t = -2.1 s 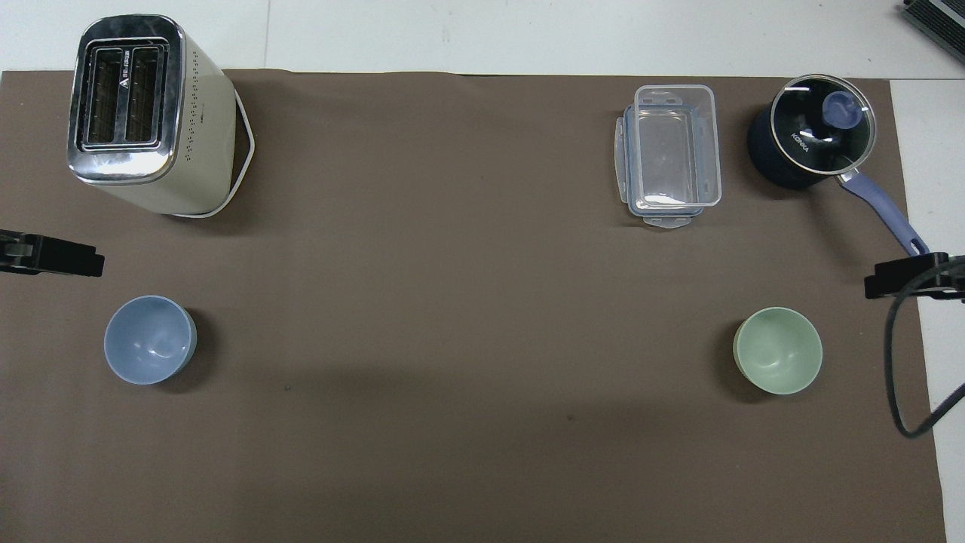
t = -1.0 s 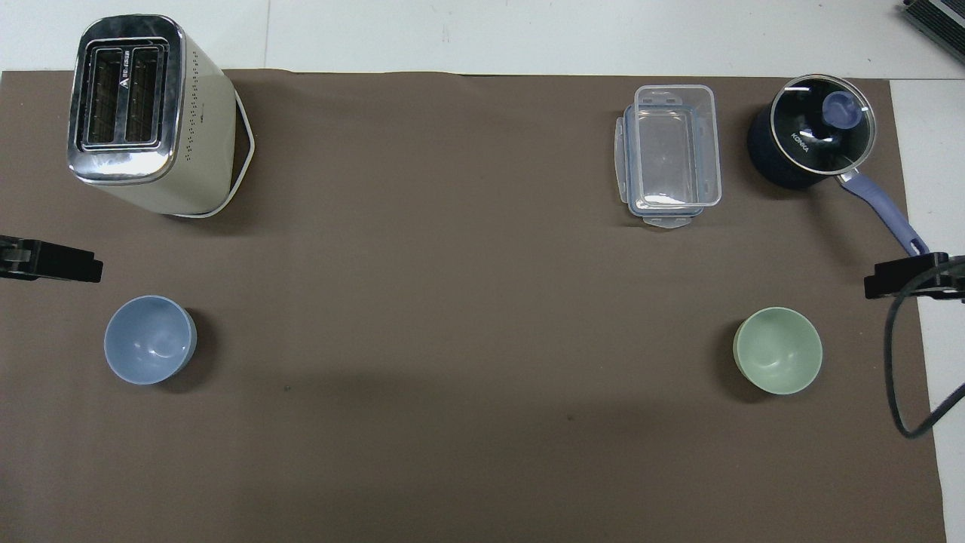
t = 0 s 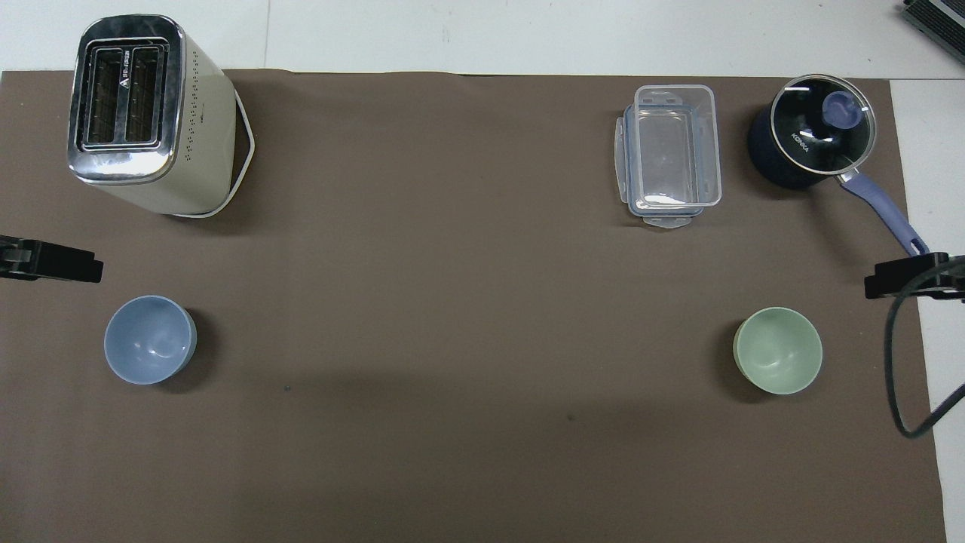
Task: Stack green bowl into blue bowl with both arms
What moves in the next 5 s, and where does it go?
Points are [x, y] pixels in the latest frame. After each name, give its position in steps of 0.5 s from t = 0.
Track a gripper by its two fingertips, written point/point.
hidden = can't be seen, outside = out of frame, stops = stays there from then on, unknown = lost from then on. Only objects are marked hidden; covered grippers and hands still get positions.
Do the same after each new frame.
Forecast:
blue bowl: [149, 339] [149, 339] [149, 339] [149, 339] [149, 339] [149, 339] [149, 339] [149, 339] [149, 339] [149, 339] [196, 324]
robot's left gripper: [90, 269]/[4, 263] [90, 269]/[4, 263] [82, 269]/outside [57, 269]/outside [67, 276]/outside [88, 296]/[25, 292] [114, 316]/[63, 314] [127, 338]/[82, 337] [133, 338]/[107, 338] [121, 337]/[119, 337] [155, 315]/[153, 315]

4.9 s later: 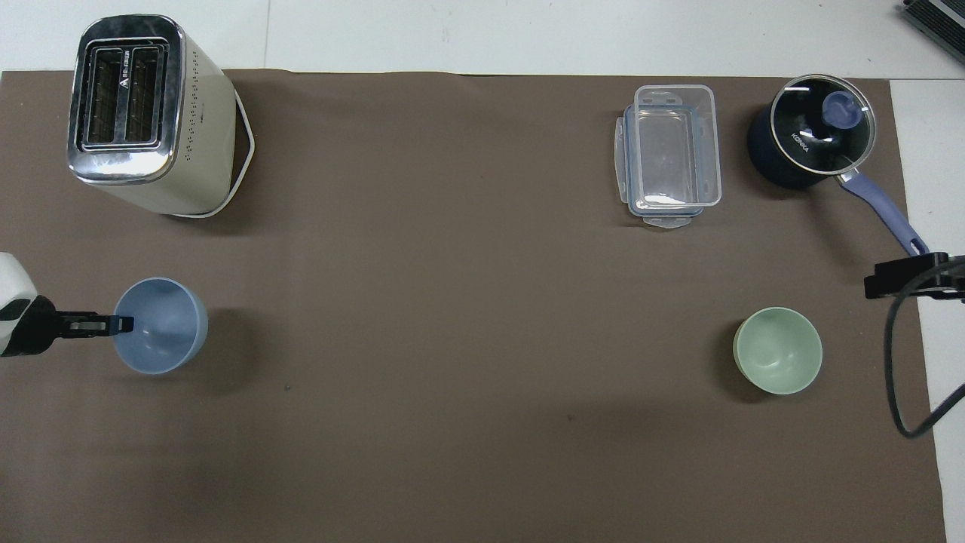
blue bowl: [160, 326] [307, 317] [446, 345] [487, 362] stops
green bowl: [778, 350] [778, 350] [778, 350] [778, 350] [778, 350] [778, 350] [778, 350] [778, 350] [778, 350] [775, 342] [765, 313]
robot's left gripper: [128, 322]/[126, 322] [266, 316]/[263, 316] [414, 345]/[412, 345] [463, 360]/[448, 360] [434, 299]/[375, 308] [228, 250]/[156, 249] [80, 238]/outside [80, 219]/outside [88, 231]/outside stops
robot's right gripper: outside/[878, 284] outside/[878, 284] outside/[878, 284] outside/[877, 285] [937, 290]/[861, 296] [864, 300]/[803, 309] [848, 304]/[791, 316] [847, 304]/[792, 317] [831, 323]/[791, 336] [811, 328]/[808, 329] [815, 300]/[811, 300]

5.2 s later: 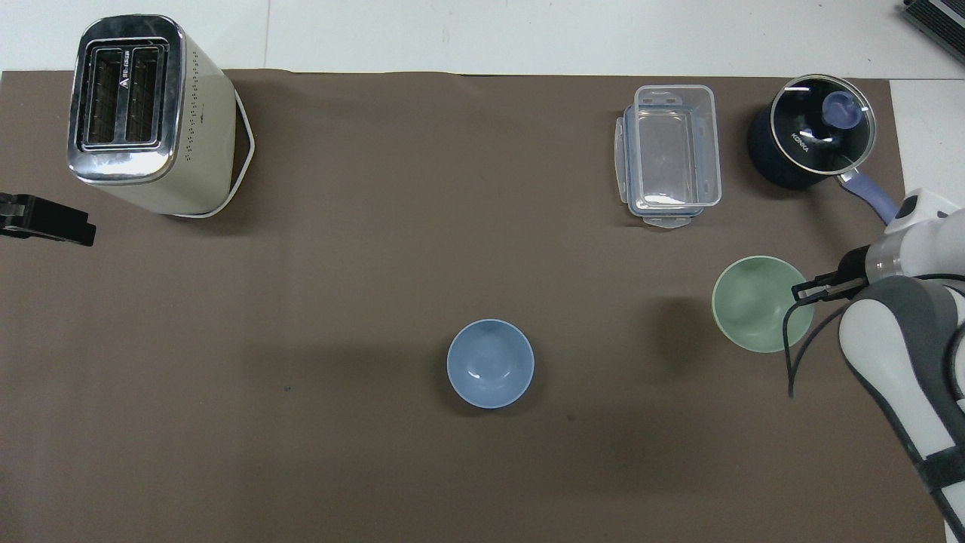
green bowl: [761, 303] [693, 293] [585, 308] [515, 332] [491, 352] [492, 358] stops
robot's right gripper: [802, 289]/[799, 290] [736, 281]/[733, 282] [616, 301]/[613, 301] [551, 329]/[547, 330] [534, 342]/[531, 342] [536, 350]/[533, 351] [534, 354]/[531, 354] [537, 350]/[524, 352] [600, 298]/[541, 299] [725, 312]/[656, 304] [844, 306]/[776, 302]

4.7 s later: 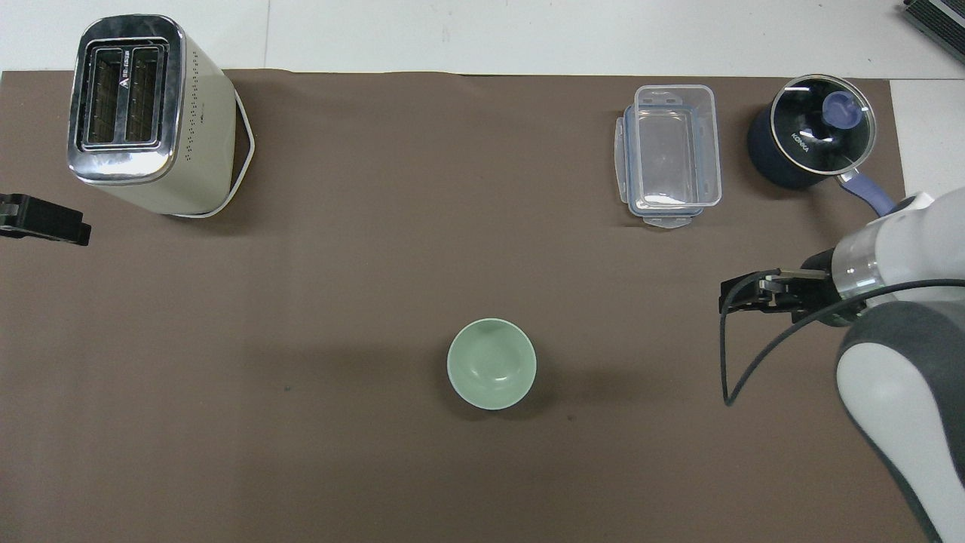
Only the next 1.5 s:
robot's right gripper: [789, 312]/[721, 304] [878, 299]/[809, 295] outside/[889, 252] outside/[886, 261]

